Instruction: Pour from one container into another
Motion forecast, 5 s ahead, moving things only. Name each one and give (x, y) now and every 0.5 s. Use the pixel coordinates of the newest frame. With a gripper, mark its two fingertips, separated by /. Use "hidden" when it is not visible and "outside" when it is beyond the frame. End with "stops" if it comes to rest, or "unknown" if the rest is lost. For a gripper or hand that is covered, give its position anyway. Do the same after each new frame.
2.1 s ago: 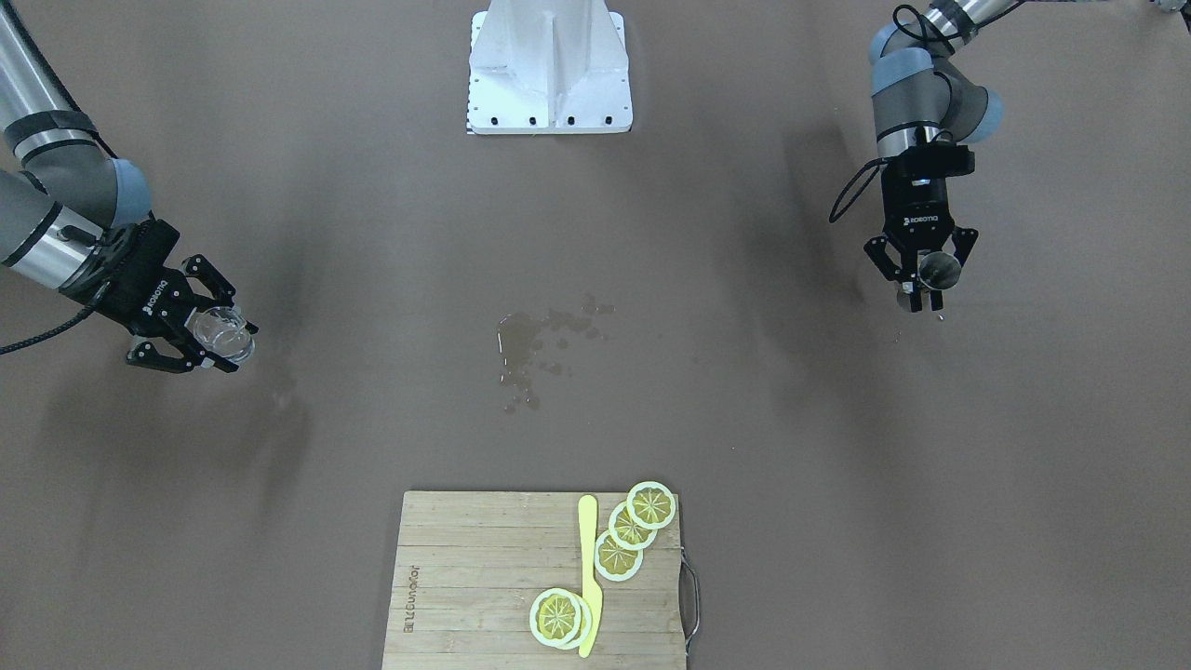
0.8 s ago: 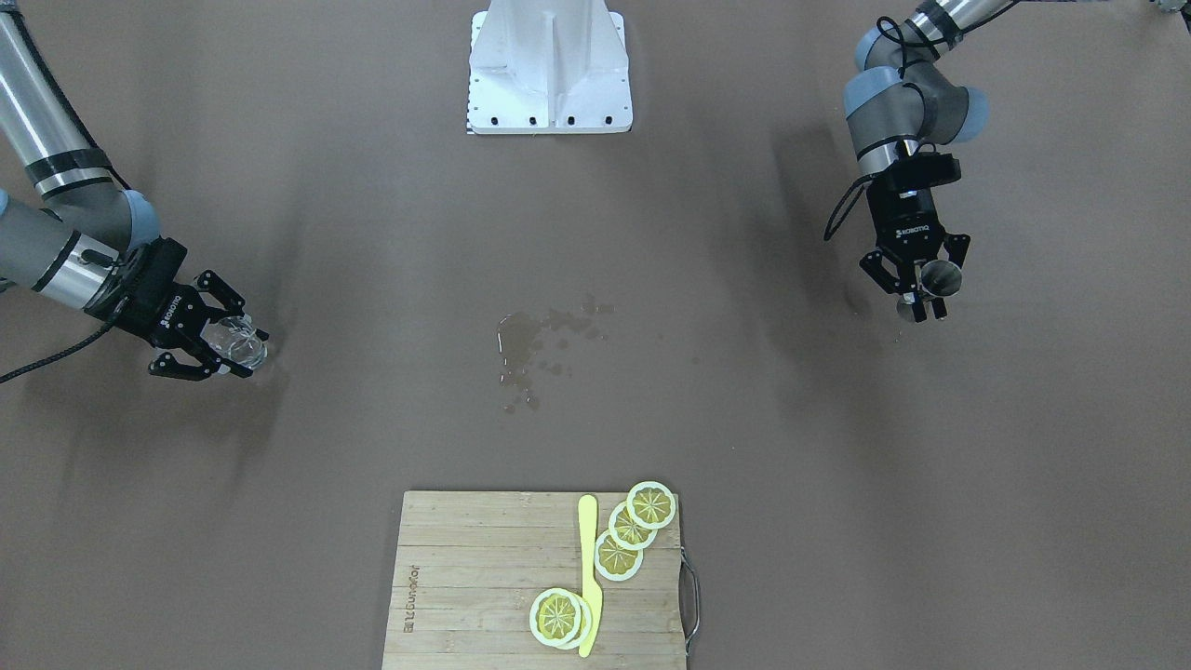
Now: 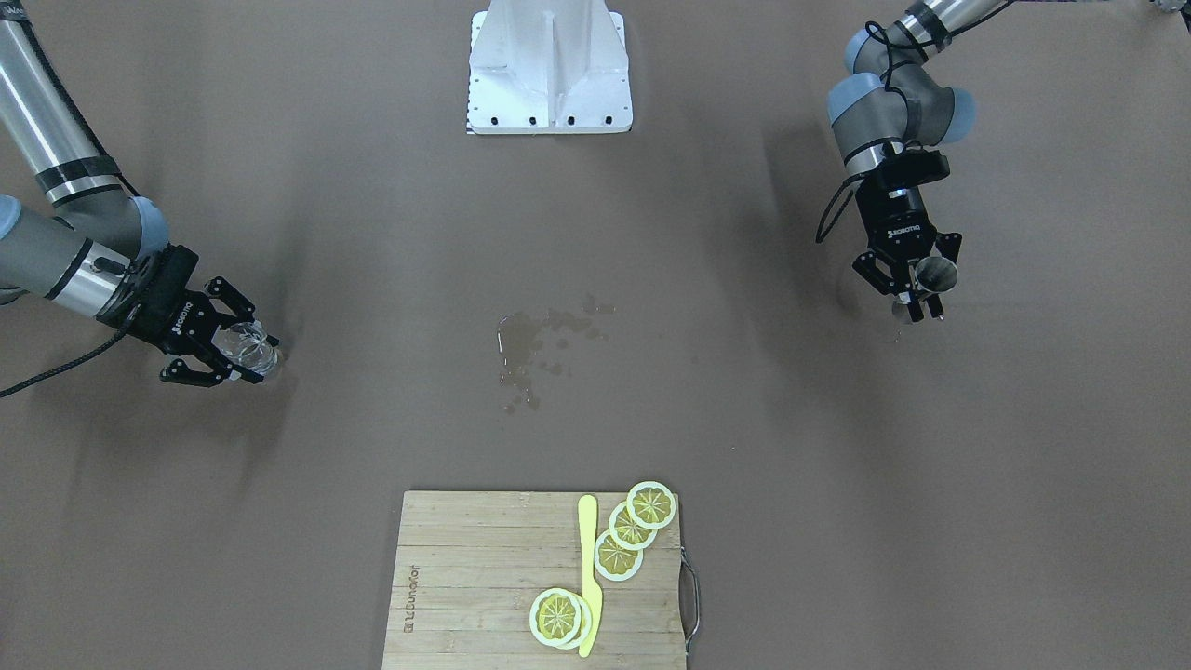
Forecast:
small clear glass: (249, 350) (262, 340) (275, 330) (283, 325) stops
metal jigger: (925, 289) (914, 286) (904, 284) (897, 283) (893, 283) (889, 283) (883, 280) stops
robot's left gripper: (937, 318)/(921, 321) (922, 315)/(908, 317) (916, 314)/(901, 317) (903, 312)/(889, 314) (901, 312)/(886, 315) (899, 310)/(885, 313) (892, 306)/(877, 309) (889, 305)/(874, 307) (887, 301)/(864, 305) (901, 291)/(847, 299) (898, 272)/(836, 280)
robot's right gripper: (289, 345)/(276, 376) (306, 336)/(294, 366) (317, 323)/(306, 353) (319, 319)/(308, 350) (317, 303)/(298, 359) (316, 296)/(294, 354) (295, 289)/(267, 349) (263, 309)/(221, 374) (176, 363)/(112, 426) (69, 398)/outside outside

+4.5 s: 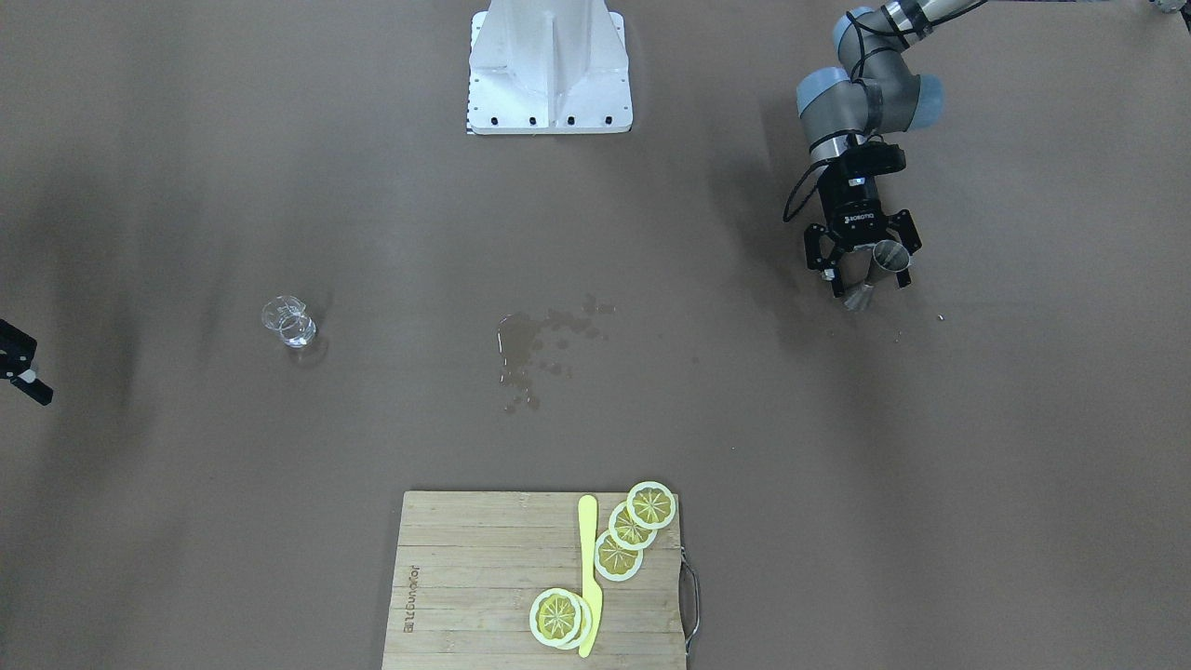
robot's left gripper: (901, 290)/(846, 299) (898, 270)/(836, 277) (907, 241)/(843, 246) (919, 220)/(855, 221) (919, 220)/(855, 221) (934, 241)/(867, 242) (951, 263)/(884, 260) (932, 283)/(867, 266) (994, 289)/(931, 280) (1087, 267)/(1032, 282) (1164, 231)/(1112, 250)
robot's right gripper: (64, 400)/outside outside outside outside outside outside outside outside stops

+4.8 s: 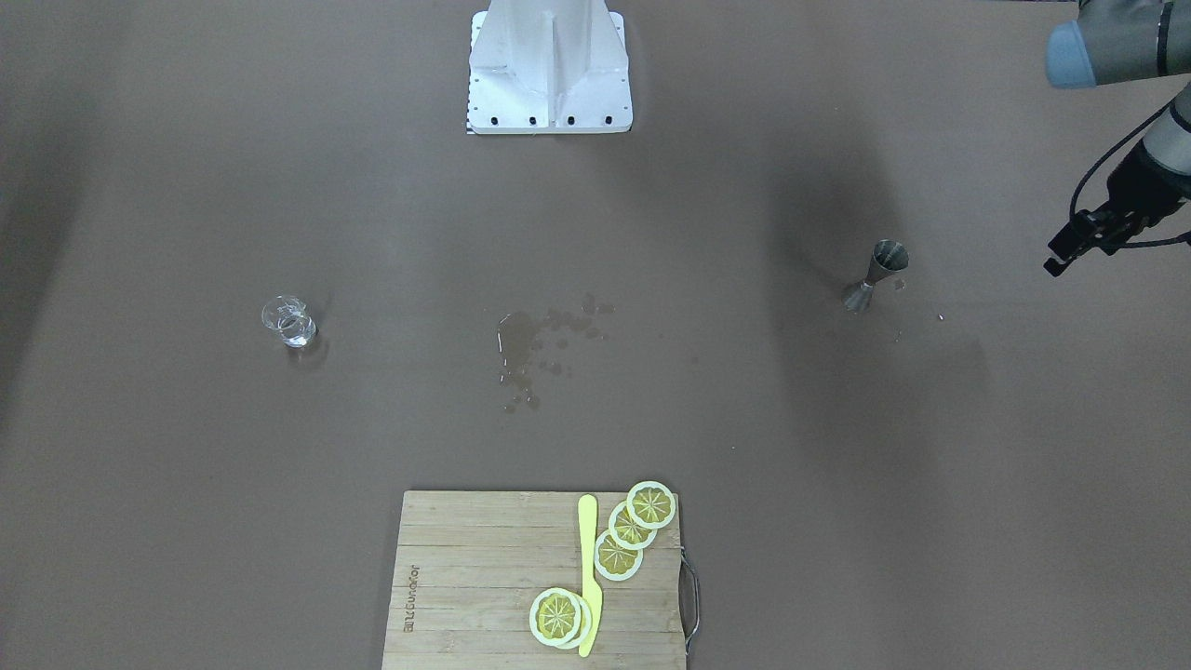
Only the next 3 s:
robot's left gripper: (1125, 243)/(1074, 263) outside/(1153, 225) outside outside outside outside outside

